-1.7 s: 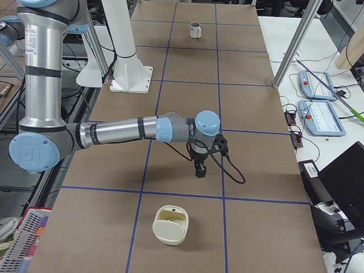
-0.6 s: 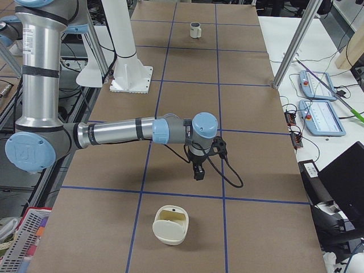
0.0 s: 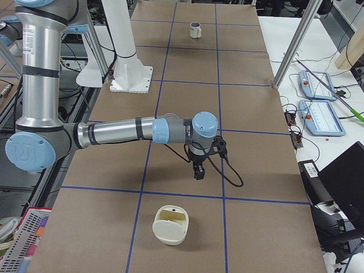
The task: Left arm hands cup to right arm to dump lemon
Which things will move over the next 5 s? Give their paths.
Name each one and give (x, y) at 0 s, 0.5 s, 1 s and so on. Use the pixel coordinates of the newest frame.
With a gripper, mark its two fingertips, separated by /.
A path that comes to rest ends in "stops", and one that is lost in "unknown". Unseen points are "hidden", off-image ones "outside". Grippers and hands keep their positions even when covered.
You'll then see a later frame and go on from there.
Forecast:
white mug: (196, 30) (196, 30) (196, 30) (196, 30) (196, 30) (196, 30) (196, 30) (198, 30) (204, 30) (209, 30) (209, 40)
robot's left gripper: (193, 5)/(190, 9) (193, 13)/(189, 17) (193, 18)/(190, 22) (197, 19)/(193, 23) (198, 21)/(195, 24) (198, 23)/(195, 27) (197, 26)/(194, 28) (196, 28)/(196, 28) (199, 26)/(199, 26) (205, 27)/(205, 27) (206, 35)/(206, 36)
robot's right gripper: (192, 158)/(197, 176) (192, 158)/(197, 176) (192, 158)/(196, 176) (191, 158)/(196, 177) (191, 158)/(196, 177) (191, 159)/(195, 177) (191, 159)/(195, 177) (192, 158)/(196, 176) (194, 151)/(200, 169) (200, 131)/(207, 148) (208, 112)/(217, 125)

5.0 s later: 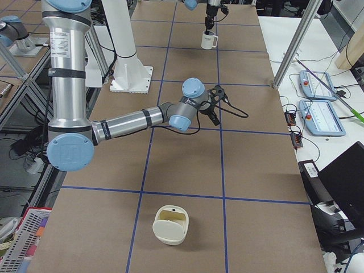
white mug: (209, 40) (209, 45) (209, 50) (210, 54) (211, 55) (209, 57) (206, 59) (203, 61) (201, 61) (199, 61) (198, 62)
robot's left gripper: (206, 36)/(206, 37) (203, 46)/(203, 46) (204, 48)/(204, 48) (207, 50)/(208, 50) (207, 51)/(207, 51) (204, 52)/(204, 52) (201, 54)/(201, 55) (199, 56)/(199, 56) (197, 56)/(197, 57) (194, 57)/(194, 57) (193, 57)/(193, 57)
robot's right gripper: (209, 110)/(217, 123) (210, 88)/(218, 100) (200, 77)/(207, 87) (191, 67)/(198, 77) (191, 64)/(196, 73) (192, 61)/(197, 70) stops

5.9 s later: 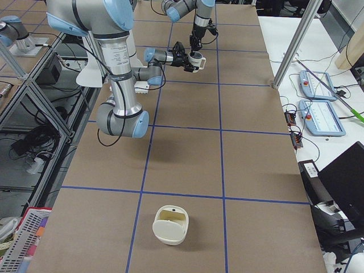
white mug: (196, 62) (198, 69) (200, 76) (203, 82) (196, 113) (188, 146) (181, 176) (177, 181) (174, 186) (173, 189) (172, 192)
robot's left gripper: (191, 57)/(191, 57) (190, 55)/(191, 57) (193, 42)/(199, 48) (194, 40)/(201, 46) (194, 41)/(200, 47) stops
robot's right gripper: (194, 60)/(199, 69) (195, 62)/(199, 70) (196, 63)/(200, 71) (203, 82)/(206, 91) (202, 105)/(204, 118) (198, 139)/(200, 155) (184, 165)/(185, 183) (179, 173)/(178, 190) (179, 176)/(176, 190) (178, 182)/(175, 191) (177, 189)/(174, 193)

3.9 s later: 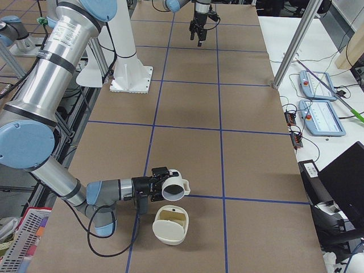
white mug: (174, 186) (173, 189) (172, 191) (171, 194) (171, 194) (170, 194) (172, 190) (178, 182) (190, 164) (205, 143) (213, 118)
robot's right gripper: (179, 175)/(177, 190) (178, 181)/(175, 191) (177, 188)/(174, 192) (178, 191)/(176, 190) (179, 192)/(176, 188) (178, 193)/(176, 185) (175, 195)/(173, 185) (183, 184)/(178, 177) (197, 163)/(191, 163) (209, 136)/(205, 145) (215, 112)/(214, 126)

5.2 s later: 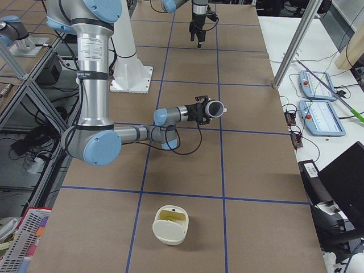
white mug: (214, 109) (207, 88) (200, 69) (198, 66) stops
robot's left gripper: (192, 44)/(198, 50) (193, 43)/(199, 49) (194, 43)/(201, 49) (194, 45)/(201, 51) (193, 47)/(199, 53) (193, 48)/(198, 53) (192, 50)/(196, 55) (191, 53)/(193, 56) (190, 54)/(192, 57) stops
robot's right gripper: (215, 103)/(216, 118) (214, 78)/(215, 90) (202, 68)/(203, 77) (199, 64)/(200, 73) stops

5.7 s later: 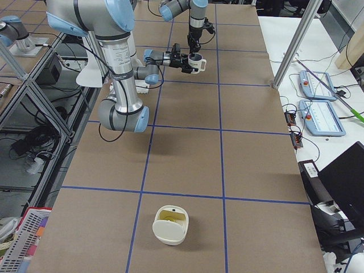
white mug: (196, 64) (196, 63) (196, 63) (196, 62) (198, 59) (198, 53) (198, 45) (197, 37) (197, 33) (197, 31) (197, 29)
robot's left gripper: (190, 56)/(192, 59) (190, 57)/(192, 59) (190, 57)/(191, 59) (190, 57)/(190, 58) (192, 55)/(192, 55) (194, 45)/(194, 45) (190, 37)/(190, 37) (194, 30)/(194, 30) (196, 23)/(196, 23) (198, 22)/(198, 22) (197, 25)/(197, 25)
robot's right gripper: (197, 62)/(198, 70) (197, 62)/(198, 70) (197, 62)/(198, 70) (196, 62)/(198, 72) (195, 65)/(197, 74) (195, 70)/(196, 79) (202, 80)/(204, 90) (210, 94)/(214, 105) (217, 116)/(222, 128) (211, 137)/(217, 153) (208, 147)/(214, 164)

